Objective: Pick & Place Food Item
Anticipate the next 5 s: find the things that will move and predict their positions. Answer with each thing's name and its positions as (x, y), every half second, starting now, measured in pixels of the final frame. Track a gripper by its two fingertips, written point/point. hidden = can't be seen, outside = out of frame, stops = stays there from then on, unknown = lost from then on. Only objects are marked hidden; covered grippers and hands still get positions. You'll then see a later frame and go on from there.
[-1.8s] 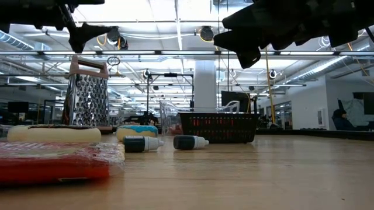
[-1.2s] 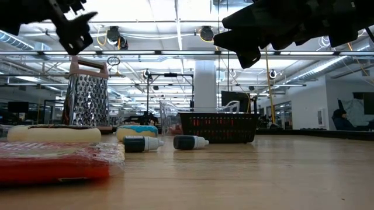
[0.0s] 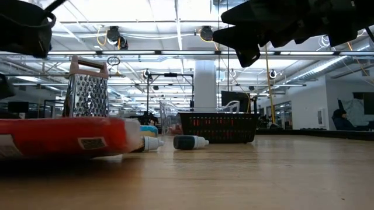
red popcorn packet: (56, 138) (62, 140) (65, 132) (87, 73) (130, 2) (155, 1) (168, 1) (172, 1) (162, 1) (160, 1) (186, 1)
robot's left gripper: outside outside outside (46, 26)/(46, 26) outside outside outside outside outside outside outside
robot's right gripper: (221, 19)/(213, 35) (222, 22)/(213, 38) (222, 21)/(214, 38) (221, 18)/(214, 38) (219, 14)/(213, 37) outside/(213, 31) (207, 2)/(202, 35) (206, 3)/(203, 16) (207, 0)/(207, 1) (207, 1)/(207, 1) outside

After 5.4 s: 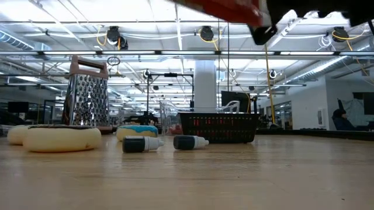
red popcorn packet: (207, 1) (221, 3) (226, 10) (227, 30) (223, 43) (214, 51) (212, 62) (216, 77) (206, 80) (199, 86) (202, 101)
robot's left gripper: outside outside (71, 3)/outside (73, 20)/outside (72, 28)/outside stops
robot's right gripper: outside outside outside (273, 6)/(273, 7) (278, 10)/(277, 10) (251, 33)/(251, 33) (238, 49)/(238, 49) (240, 64)/(240, 64) (228, 72)/(228, 72) (216, 81)/(216, 81) (221, 90)/(221, 90)

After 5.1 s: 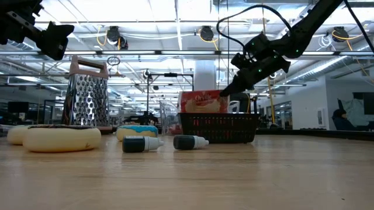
red popcorn packet: (203, 104) (203, 109) (202, 117) (201, 121) stops
robot's right gripper: (222, 92)/(222, 92) (223, 97)/(223, 97) (224, 100)/(224, 100) (216, 93)/(217, 92) (214, 92)/(215, 91) (207, 110)/(207, 110) (212, 117)/(212, 117) (204, 82)/(204, 82) (214, 47)/(214, 47) (233, 22)/(229, 26) (208, 105)/(201, 105)

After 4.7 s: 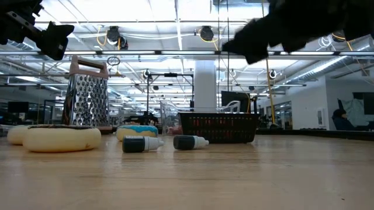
dark dropper bottle with white cap: (191, 142) (191, 142) (191, 142) (191, 142) (190, 142) (193, 114) (195, 87) (207, 75) (209, 75) (203, 82) (200, 88)
robot's right gripper: (234, 35)/(222, 47) (206, 131)/(199, 128) (206, 148)/(200, 144) (202, 144)/(199, 142) (201, 144)/(199, 142) (201, 139)/(199, 138) (202, 90)/(200, 91) (219, 69)/(216, 71) (220, 73)/(217, 75) (210, 82)/(209, 83) (206, 88)/(206, 89)

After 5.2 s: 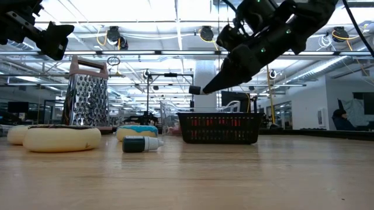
dark dropper bottle with white cap: (199, 91) (205, 100) (211, 106) (213, 109) (213, 109) (213, 109) (213, 109) (213, 109) hidden hidden hidden
robot's right gripper: (206, 91)/(206, 91) (211, 100)/(211, 100) (218, 107)/(219, 107) (218, 107)/(219, 107) (218, 107)/(219, 107) (218, 107)/(219, 107) (218, 107)/(219, 107) (219, 107)/(219, 107) (218, 107)/(219, 107) (218, 107)/(220, 107) (210, 98)/(211, 99)

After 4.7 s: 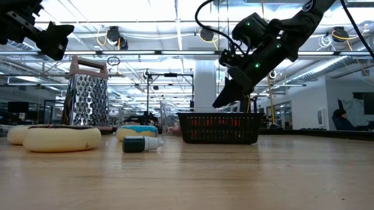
labelled dark green dropper bottle: (142, 144) (142, 144) (142, 144) (142, 144) (142, 144) (142, 144) (142, 144) (140, 144) (142, 127) (151, 86) (226, 98)
robot's right gripper: (215, 105)/(217, 106) (208, 90)/(208, 92) (216, 55)/(211, 62) (194, 27)/(187, 40) (171, 74)/(167, 78) (165, 131)/(162, 126) (158, 152)/(157, 145) (156, 149)/(156, 146) (154, 139)/(154, 138) (164, 88)/(163, 88) (235, 89)/(232, 90)

